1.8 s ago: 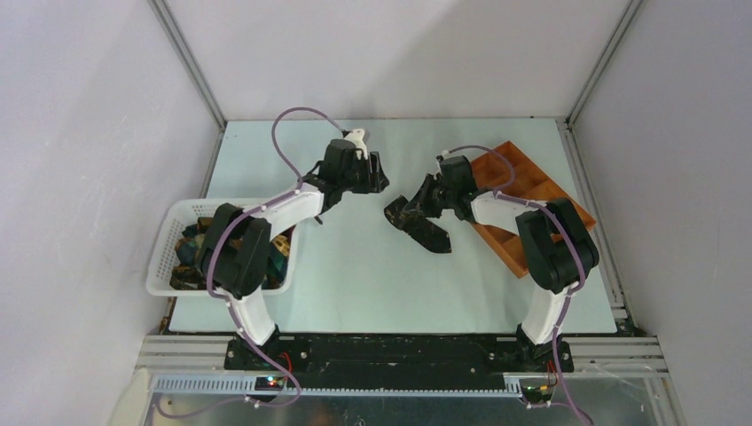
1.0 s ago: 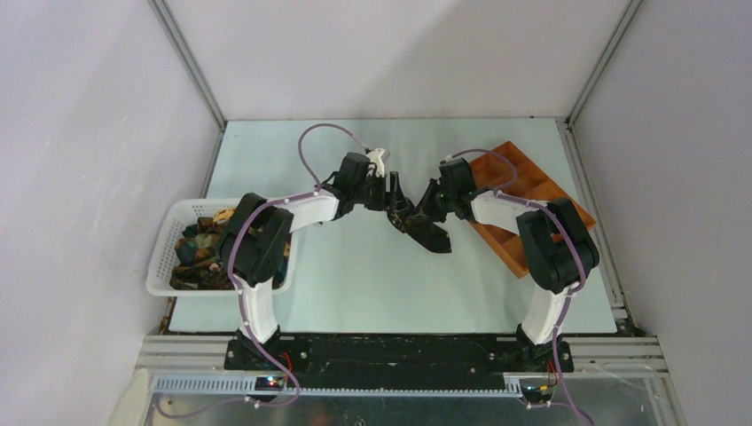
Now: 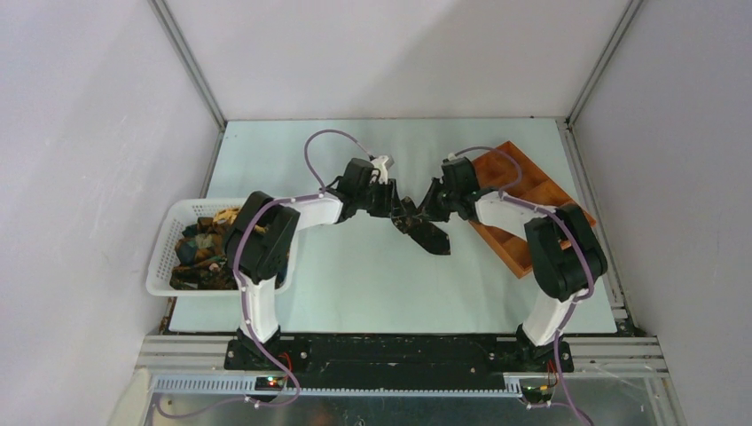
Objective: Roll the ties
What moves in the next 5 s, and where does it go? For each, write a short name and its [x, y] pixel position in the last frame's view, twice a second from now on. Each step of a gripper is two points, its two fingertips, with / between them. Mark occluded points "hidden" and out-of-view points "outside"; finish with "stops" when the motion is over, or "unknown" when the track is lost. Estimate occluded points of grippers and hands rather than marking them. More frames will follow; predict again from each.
robot's left gripper: [398, 213]/[406, 214] [401, 215]/[409, 218] [404, 216]/[413, 221] [414, 219]/[423, 225] [417, 225]/[428, 235] [421, 230]/[435, 242] [429, 236]/[444, 250] [441, 242]/[457, 255] [443, 229]/[462, 243] [396, 194]/[421, 201] [412, 209]/[434, 214]
robot's right gripper: [414, 214]/[414, 214] [434, 195]/[434, 195] [459, 206]/[460, 207] [465, 206]/[466, 206] [473, 210]/[474, 210] [476, 210]/[477, 211] [481, 210]/[482, 211] [481, 212]/[482, 213] [480, 210]/[481, 211] [456, 217]/[457, 217] [440, 227]/[440, 227]

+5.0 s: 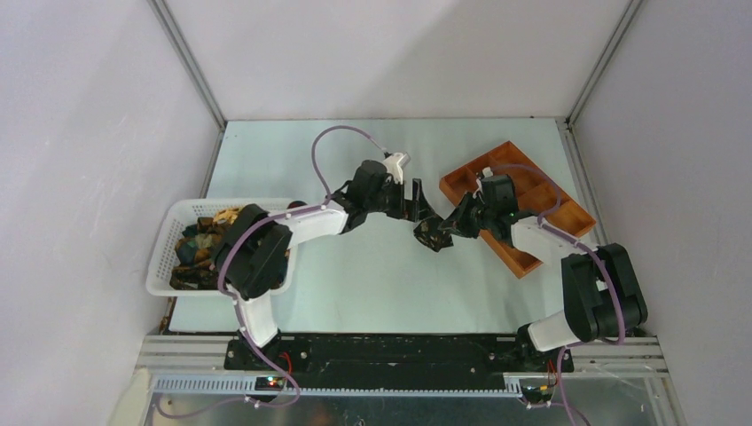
dark patterned tie: [434, 232] [435, 232] [436, 233] [438, 234] [439, 236] [441, 241] stops
robot's left gripper: [411, 208]/[433, 213] [416, 223]/[437, 226] [426, 232]/[444, 235] [432, 234]/[441, 236] [432, 236]/[442, 238] [432, 239]/[444, 243] [430, 244]/[447, 250] [428, 248]/[446, 255] [426, 253]/[445, 260] [421, 243]/[443, 248] [399, 222]/[423, 224]
robot's right gripper: [439, 227]/[440, 227] [442, 230]/[442, 230] [444, 232]/[445, 232] [445, 233]/[446, 233] [462, 219]/[463, 220] [456, 253]/[458, 254] [451, 255]/[452, 256] [459, 248]/[461, 249] [458, 247]/[465, 251] [457, 221]/[480, 229] [452, 204]/[480, 197]

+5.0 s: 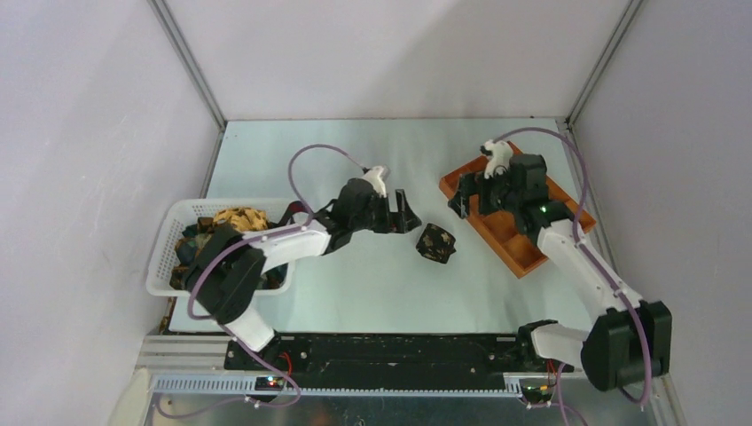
robot's left gripper: [396, 221]/[419, 222] [373, 216]/[398, 214] [370, 219]/[395, 217] [369, 219]/[394, 216] [369, 219]/[394, 217] [370, 218]/[394, 216] [368, 219]/[392, 216] [368, 219]/[391, 216] [367, 224]/[390, 221] stops
robot's right gripper: [449, 203]/[477, 194] [426, 239]/[442, 215] [425, 256]/[437, 228] [429, 252]/[441, 223] [427, 254]/[438, 226] [428, 259]/[439, 232] [429, 256]/[438, 235] [431, 247]/[434, 240] [424, 254]/[435, 227] [422, 255]/[433, 229] [427, 244]/[429, 239]

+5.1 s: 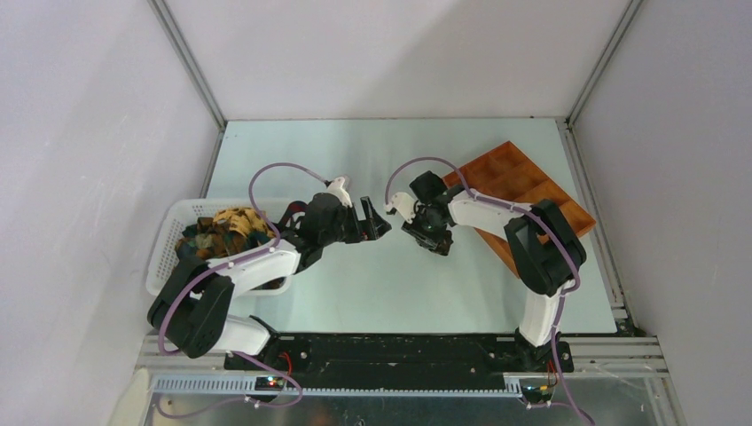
robot's left gripper: [365, 229]/[389, 226] [362, 226]/[387, 223] [363, 208]/[389, 205] [389, 222]/[414, 221] [403, 231]/[426, 231] [410, 236]/[432, 235] [419, 238]/[440, 238] [425, 238]/[445, 237] [429, 236]/[447, 235] stops
robot's right gripper: [426, 245]/[430, 237] [412, 243]/[426, 218] [425, 198]/[454, 192] [446, 242]/[455, 245] [445, 239]/[449, 241] [446, 241]/[448, 242] [448, 242]/[450, 242] [450, 243]/[451, 243] [450, 243]/[451, 244] [452, 242]/[453, 242] [470, 226]/[470, 226]

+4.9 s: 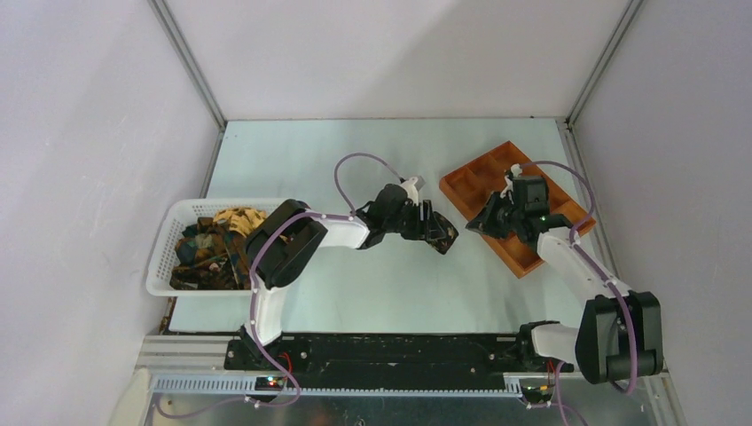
dark patterned tie: [441, 233] [443, 234] [441, 233] [439, 232] [440, 231] [440, 231] [446, 209] [469, 176] [467, 191] [463, 181] [454, 172]
robot's left gripper: [431, 235]/[445, 235] [430, 233]/[448, 237] [423, 232]/[445, 234] [428, 229]/[449, 232] [433, 231]/[449, 235] [434, 232]/[447, 235] [433, 213]/[447, 218] [463, 173]/[475, 182] [461, 189]/[470, 196] [459, 180]/[467, 187] [449, 169]/[458, 175]
robot's right gripper: [468, 226]/[468, 226] [467, 240]/[468, 240] [451, 242]/[452, 242] [450, 242]/[450, 242] [451, 242]/[451, 242] [457, 237]/[457, 237] [496, 217]/[496, 217] [503, 223]/[504, 224] [506, 227]/[506, 227] [496, 223]/[498, 225] [477, 226]/[478, 227]

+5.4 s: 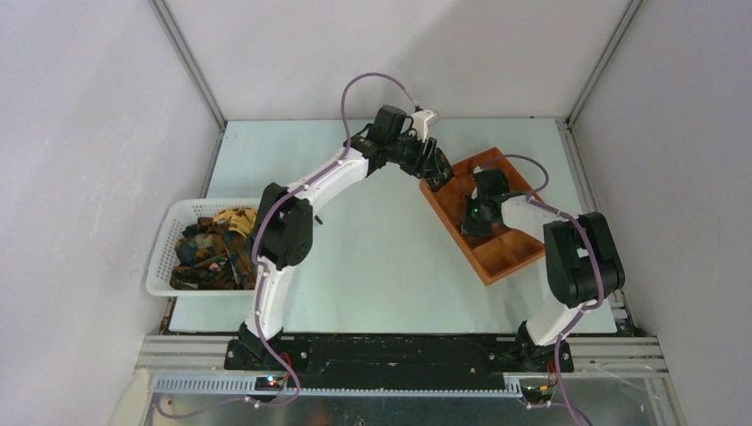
dark patterned tie: [436, 171] [425, 182] [413, 194] [414, 198] stops
orange wooden compartment tray: [493, 214] [481, 223] [469, 231] stops
robot's left gripper: [431, 170]/[441, 176] [417, 179]/[427, 185] [406, 194]/[416, 199] [414, 197]/[422, 202] [413, 198]/[421, 204] [409, 198]/[418, 204] [409, 198]/[418, 205] [408, 200]/[423, 212] [405, 196]/[426, 213] [402, 182]/[425, 200] [356, 163]/[389, 170]
robot's right gripper: [460, 234]/[460, 234] [438, 257]/[439, 257] [444, 231]/[452, 231] [456, 229]/[463, 230] [457, 229]/[464, 230] [456, 230]/[463, 231] [455, 230]/[462, 231] [455, 233]/[462, 234] [457, 233]/[464, 234] [457, 230]/[468, 232] [470, 214]/[497, 224]

